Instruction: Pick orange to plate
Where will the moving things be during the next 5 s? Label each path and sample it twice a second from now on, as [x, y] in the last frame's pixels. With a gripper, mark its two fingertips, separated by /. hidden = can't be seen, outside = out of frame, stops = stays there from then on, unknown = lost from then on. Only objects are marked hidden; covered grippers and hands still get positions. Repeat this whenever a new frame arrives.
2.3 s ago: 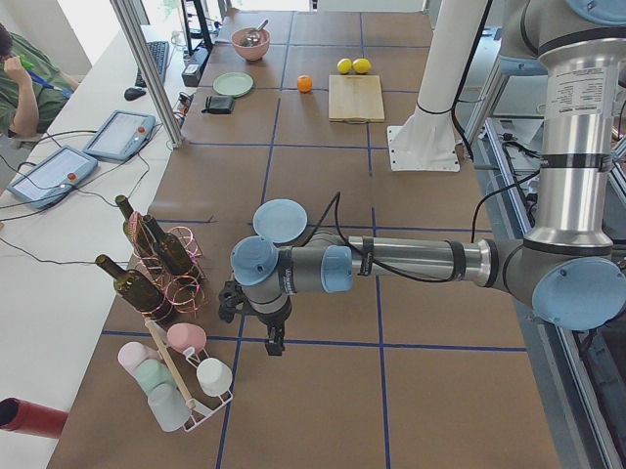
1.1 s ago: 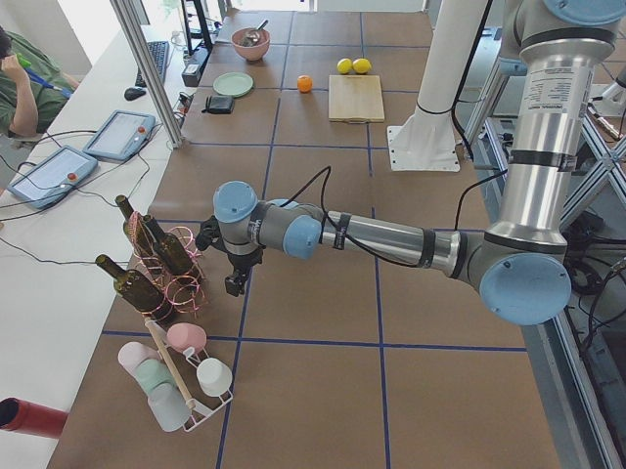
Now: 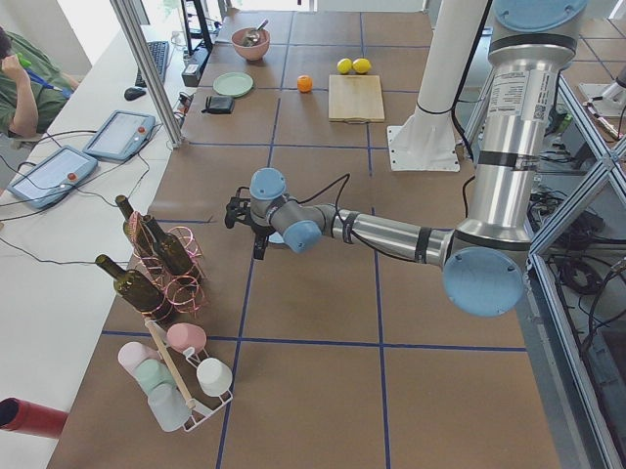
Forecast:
light blue plate: [280, 221] [280, 221] [280, 221] [280, 221] [280, 221] [281, 218] [282, 194] [284, 168] [286, 141] [290, 140] [293, 143]
robot's left gripper: [260, 256]/[266, 230] [269, 250]/[272, 227] [273, 254]/[276, 232] [276, 254]/[279, 232] [277, 248]/[278, 239] [279, 241]/[279, 239] [274, 225]/[275, 224] [263, 179]/[263, 178] [286, 155]/[286, 155] [301, 152]/[301, 151] [300, 159]/[299, 156]
robot's right gripper: [298, 5]/outside [298, 7]/[297, 2] [298, 7]/[298, 2] [298, 7]/[297, 2] [298, 7]/[297, 1] [298, 6]/[297, 1] [297, 7]/[297, 2] [296, 16]/[297, 11] [296, 32]/[297, 25] [296, 44]/[298, 38] [297, 47]/[299, 40]

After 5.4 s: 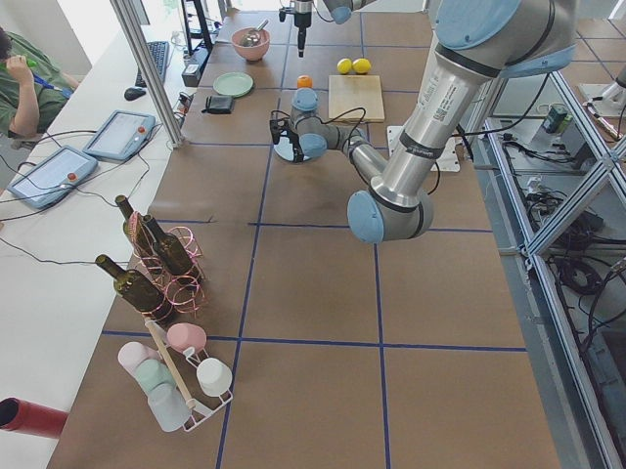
orange: [304, 84] [304, 84] [304, 84] [304, 84] [303, 85] [299, 87] [295, 88] [294, 102] [295, 120] [295, 133] [294, 142]
robot's left gripper: [295, 161]/[292, 146] [286, 163]/[284, 142] [284, 167]/[282, 146] [284, 170]/[282, 148] [283, 170]/[281, 149] [280, 171]/[279, 150] [272, 181]/[275, 160] [264, 204]/[272, 184] [264, 232]/[275, 212] [247, 257]/[259, 235] [244, 267]/[256, 244]
robot's right gripper: [300, 57]/[301, 49] [303, 75]/[303, 66] [303, 82]/[303, 72] [305, 87]/[304, 76] [306, 89]/[306, 79] [300, 88]/[300, 80] [294, 90]/[294, 82] [295, 108]/[296, 99] [297, 124]/[297, 115] [297, 142]/[297, 131] [296, 145]/[296, 132]

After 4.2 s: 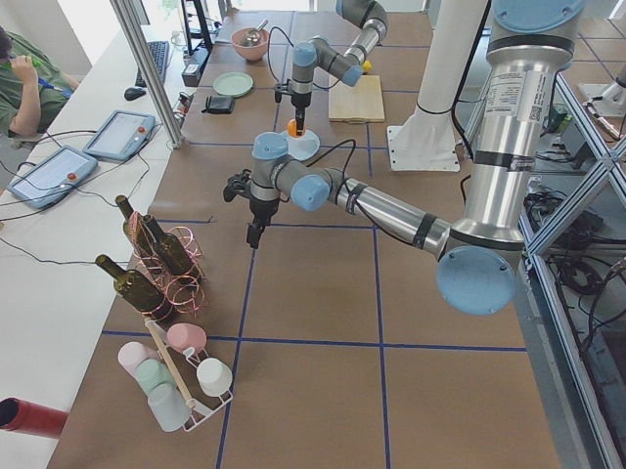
orange: [295, 128] [294, 137] stops
robot's left gripper: [256, 245]/[268, 224] [245, 263]/[256, 241] [242, 270]/[255, 247] [238, 291]/[253, 265] [260, 323]/[273, 290] [264, 337]/[276, 303] stops
robot's right gripper: [298, 133]/[298, 123] [296, 145]/[296, 134] [295, 142]/[295, 129] [295, 105]/[295, 93] [291, 66]/[290, 55] [285, 35]/[283, 26] [293, 18]/[291, 10] [306, 11]/[305, 4] [309, 8]/[309, 1] stops

